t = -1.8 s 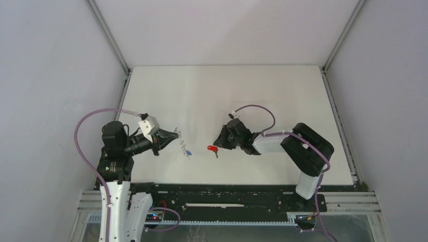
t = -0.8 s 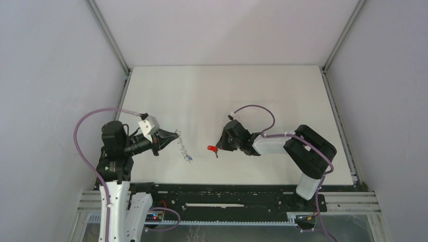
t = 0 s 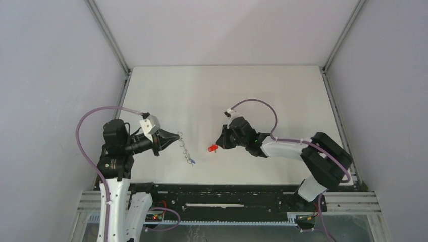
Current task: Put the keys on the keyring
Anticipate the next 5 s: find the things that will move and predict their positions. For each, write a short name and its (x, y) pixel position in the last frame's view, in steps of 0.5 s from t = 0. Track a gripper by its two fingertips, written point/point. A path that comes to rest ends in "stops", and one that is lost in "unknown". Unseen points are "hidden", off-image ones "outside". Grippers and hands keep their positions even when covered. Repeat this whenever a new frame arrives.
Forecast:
key with red tag: (213, 148) (219, 151) (222, 152) (220, 155) stops
robot's right gripper: (216, 143)/(216, 143) (219, 145)/(219, 145) (221, 149)/(221, 149) (217, 150)/(218, 150) (215, 147)/(221, 143) (223, 134)/(239, 125) (223, 150)/(233, 142) (217, 156)/(221, 152) (215, 154)/(218, 150) stops

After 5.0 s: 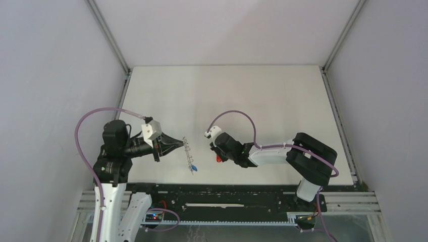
large flat metal keyring: (188, 153) (181, 169) (175, 179) (171, 178) (170, 178) (179, 166) (194, 146) (192, 143) stops
key with blue tag: (194, 168) (189, 162) (184, 157) (179, 154) hidden (181, 141) (191, 128) stops
robot's left gripper: (183, 143)/(183, 143) (183, 142)/(184, 146) (182, 143)/(182, 146) (174, 138)/(181, 155) (163, 126)/(176, 141) (157, 116)/(173, 129) (167, 131)/(177, 149) (179, 143)/(181, 163) (187, 153)/(182, 165) (190, 151)/(184, 160) (191, 157)/(186, 164)
robot's right gripper: (217, 152)/(219, 150) (218, 151)/(222, 148) (217, 151)/(221, 147) (196, 164)/(202, 156) (178, 174)/(183, 164) (183, 163)/(189, 156) (209, 133)/(216, 131) (201, 144)/(206, 142) (212, 136)/(220, 133) (219, 141)/(228, 138) (221, 141)/(230, 138)

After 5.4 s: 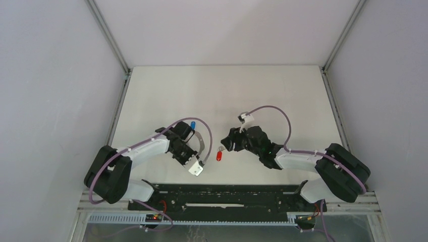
large flat metal keyring: (191, 142) (195, 142) (196, 142) (197, 141) (201, 140) (202, 140) (202, 140) (203, 139) (204, 137) (205, 133) (208, 131)
key with blue tag: (193, 126) (201, 125) (201, 125) (203, 125) (208, 124) (211, 124) (211, 124) (211, 124) (212, 121) (213, 119) hidden
robot's left gripper: (191, 158)/(189, 160) (193, 158)/(193, 158) (193, 161)/(190, 164) (196, 154)/(192, 158) (195, 155)/(195, 155) (199, 152)/(199, 152) (199, 154)/(197, 157) (199, 150)/(196, 154) (201, 150)/(199, 151) (201, 146)/(201, 146) (200, 141)/(200, 141)
robot's right gripper: (222, 140)/(230, 138) (220, 143)/(227, 140) (213, 154)/(219, 148) (215, 151)/(222, 146) (214, 150)/(221, 145) (213, 147)/(220, 141) (202, 140)/(208, 134) (201, 146)/(208, 142) (199, 144)/(205, 142) (201, 143)/(207, 142) (209, 144)/(217, 138)

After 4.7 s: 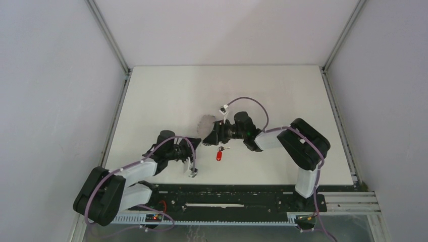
large flat metal keyring: (209, 130) (207, 133) (205, 135) (201, 136) (199, 136) (195, 138) (193, 140) (193, 141) (192, 141) (195, 143) (199, 143)
key with blue tag: hidden hidden (210, 122) (206, 125) (203, 127) (199, 132) (198, 134) (197, 135) (195, 136) hidden hidden
robot's left gripper: (201, 140)/(201, 140) (199, 143)/(199, 143) (197, 144)/(197, 144) (196, 143)/(196, 143) (196, 136)/(195, 139) (195, 136)/(193, 142) (199, 142)/(196, 148) (200, 144)/(199, 145) (198, 144)/(198, 144) (197, 140)/(197, 140) (196, 133)/(196, 139)
robot's right gripper: (204, 140)/(209, 138) (210, 147)/(219, 135) (210, 151)/(217, 137) (207, 148)/(212, 137) (206, 141)/(206, 141) (205, 143)/(205, 143) (205, 144)/(205, 144) (204, 145)/(204, 145) (203, 144)/(203, 144) stops

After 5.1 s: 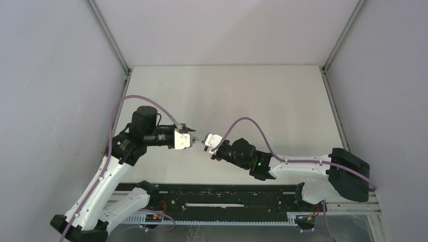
large flat metal keyring: (199, 142) (200, 149) (199, 156) (201, 155) (203, 153) (206, 136) (207, 141) (207, 143) (206, 145) (203, 150) (205, 153)
key with blue tag: hidden (197, 154) (198, 164) (197, 164) (198, 161) (208, 148) (208, 148) (207, 152) (210, 154) (207, 162) (210, 166)
robot's left gripper: (195, 132)/(196, 139) (192, 139)/(191, 144) (196, 138)/(195, 147) (200, 145)/(198, 151) (200, 145)/(200, 145) (199, 129)/(199, 129) (196, 126)/(198, 131) (199, 132)/(199, 134) (199, 133)/(199, 133) (198, 140)/(198, 140) (196, 142)/(196, 142)
robot's right gripper: (202, 142)/(202, 142) (207, 150)/(207, 150) (208, 154)/(208, 154) (206, 153)/(206, 153) (208, 149)/(208, 149) (211, 138)/(211, 138) (210, 137)/(210, 137) (207, 141)/(207, 141) (208, 141)/(208, 141) (206, 146)/(206, 146) (207, 146)/(207, 146)

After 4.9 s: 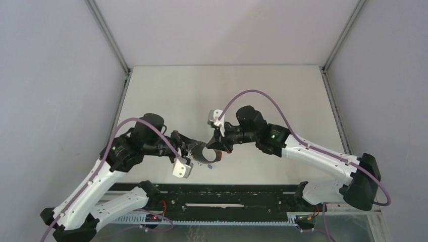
large flat metal keyring: (205, 153) (207, 151) (208, 150) (210, 151) (212, 150) (214, 147) (214, 136) (222, 108) (220, 108) (218, 106) (216, 104)
key with blue tag: (210, 166) (214, 165) (216, 165) (221, 166) hidden hidden (221, 149) (232, 116) (231, 112) (230, 107) (231, 102)
robot's left gripper: (197, 143)/(197, 143) (195, 138)/(195, 138) (193, 139)/(193, 139) (194, 138)/(194, 138) (199, 131)/(199, 131) (195, 117)/(194, 129) (195, 114)/(200, 126) (204, 109)/(207, 112) (201, 110)/(203, 114) (201, 111)/(202, 118) (201, 115)/(201, 116)
robot's right gripper: (207, 146)/(207, 146) (208, 142)/(208, 142) (208, 143)/(208, 143) (209, 143)/(209, 143) (212, 141)/(212, 141) (216, 141)/(216, 141) (218, 134)/(218, 134) (224, 113)/(224, 113) (216, 116)/(216, 116) (215, 117)/(215, 117) (210, 117)/(210, 117)

